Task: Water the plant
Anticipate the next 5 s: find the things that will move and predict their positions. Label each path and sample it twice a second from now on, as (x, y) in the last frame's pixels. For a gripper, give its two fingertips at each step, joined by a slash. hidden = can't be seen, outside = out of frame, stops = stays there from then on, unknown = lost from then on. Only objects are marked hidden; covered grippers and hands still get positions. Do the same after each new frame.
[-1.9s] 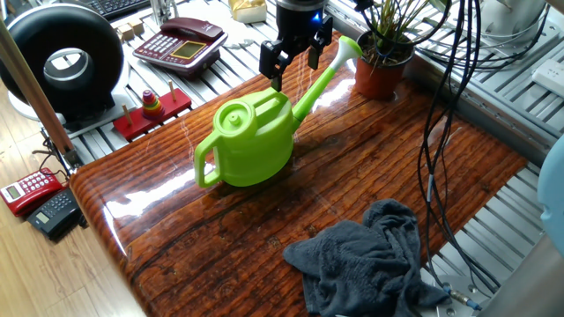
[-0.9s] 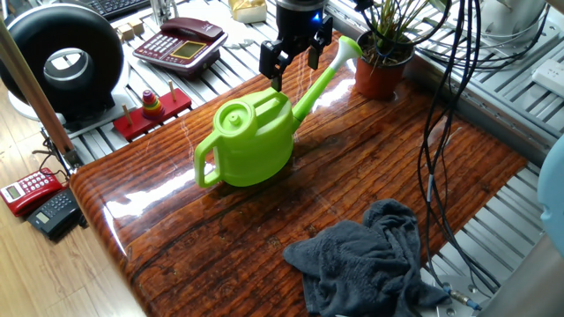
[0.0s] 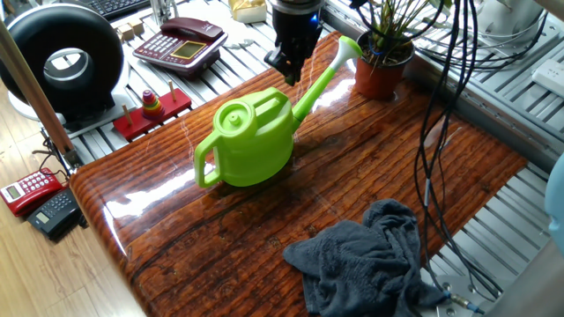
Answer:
gripper: (292, 82)/(292, 81) (302, 84)/(302, 84) (305, 84)/(305, 84) (286, 98)/(286, 96) (279, 109)/(281, 104) (277, 112)/(278, 106) (278, 109)/(279, 103) (277, 106)/(278, 100) (276, 105)/(277, 99) (285, 97)/(285, 92) (278, 96)/(276, 89)

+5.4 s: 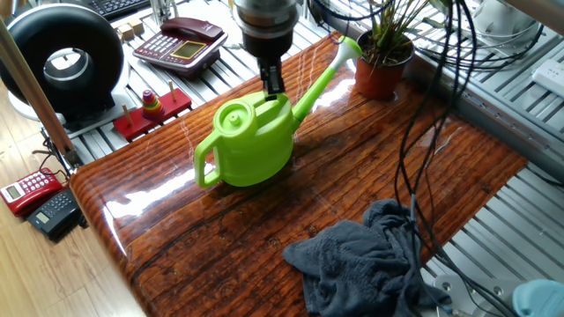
gripper: (271, 100)/(269, 91) (256, 100)/(254, 90) (239, 108)/(236, 95) (227, 119)/(223, 103) (221, 128)/(215, 109) (222, 140)/(214, 121) (215, 147)/(207, 126) (211, 147)/(202, 127) (212, 149)/(202, 129) (210, 151)/(199, 131) (208, 151)/(197, 131)

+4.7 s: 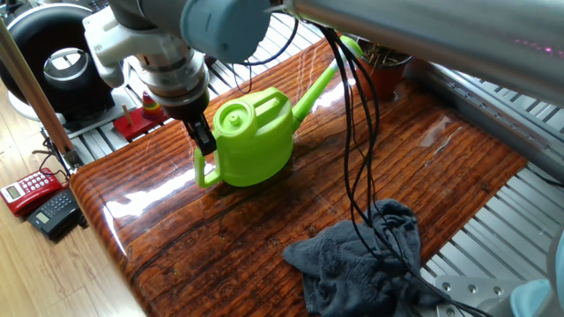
green watering can: (261, 133) (261, 133) (261, 133) (261, 132) (261, 133) (262, 133) (263, 134) (267, 133) (269, 133) (272, 135) (274, 135)
gripper: (208, 151)/(198, 131) (209, 150)/(197, 131) (210, 150)/(197, 131) (209, 152)/(197, 135) (206, 153)/(199, 143) (203, 149)/(202, 148) (205, 148)/(205, 147) (212, 145)/(212, 144) (215, 145)/(215, 145) (217, 149)/(217, 148) (220, 149)/(220, 148)

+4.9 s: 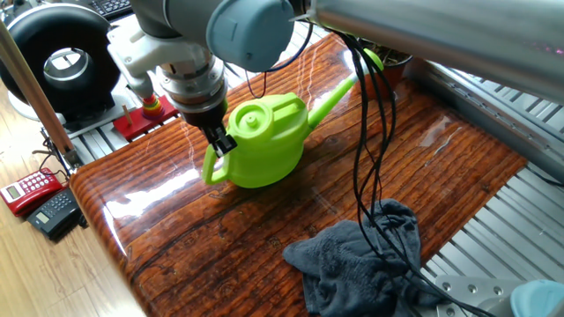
green watering can: (273, 136) (275, 134) (278, 132) (280, 132) (283, 128) (286, 122) (287, 118) (289, 113) (291, 110) stops
gripper: (219, 149)/(219, 149) (225, 145)/(225, 144) (228, 145)/(228, 144) (231, 148)/(231, 147) (237, 142)/(236, 141) (241, 133)/(240, 132) (244, 123)/(243, 123) (246, 114)/(246, 113) (250, 106)/(250, 106) (253, 103)/(252, 103) (253, 102)/(253, 102)

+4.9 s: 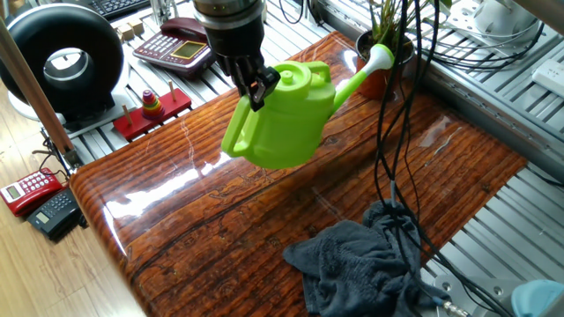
green watering can: (293, 110) (292, 109) (292, 109) (292, 110) (292, 112) (278, 127) (264, 142) (249, 158) (243, 160) (234, 163) (230, 164)
gripper: (253, 102)/(253, 102) (254, 103)/(253, 102) (253, 103)/(253, 103) (255, 104)/(254, 104) (254, 104)/(253, 104) (252, 107)/(251, 106) (237, 116)/(236, 116) (206, 140)/(206, 139) (183, 154)/(183, 154) (171, 159)/(170, 158) (159, 162)/(159, 162)

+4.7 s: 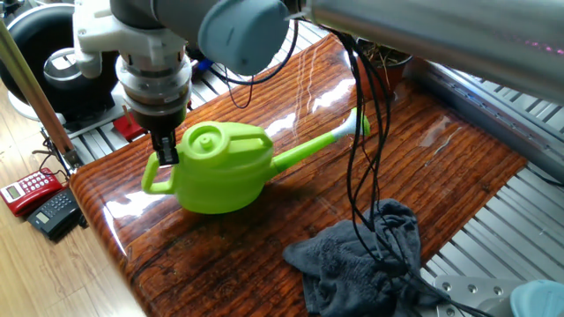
green watering can: (233, 164) (228, 163) (223, 163) (221, 163) (222, 164) (224, 165) (227, 166) (229, 167) (231, 168) (237, 167) (244, 166)
gripper: (165, 160)/(165, 160) (157, 163)/(157, 162) (153, 163)/(152, 163) (152, 165)/(152, 165) (151, 171)/(151, 170) (156, 176)/(154, 166) (163, 180)/(159, 158) (168, 181)/(165, 159) (173, 185)/(169, 162) (176, 186)/(172, 164) (187, 184)/(182, 162)

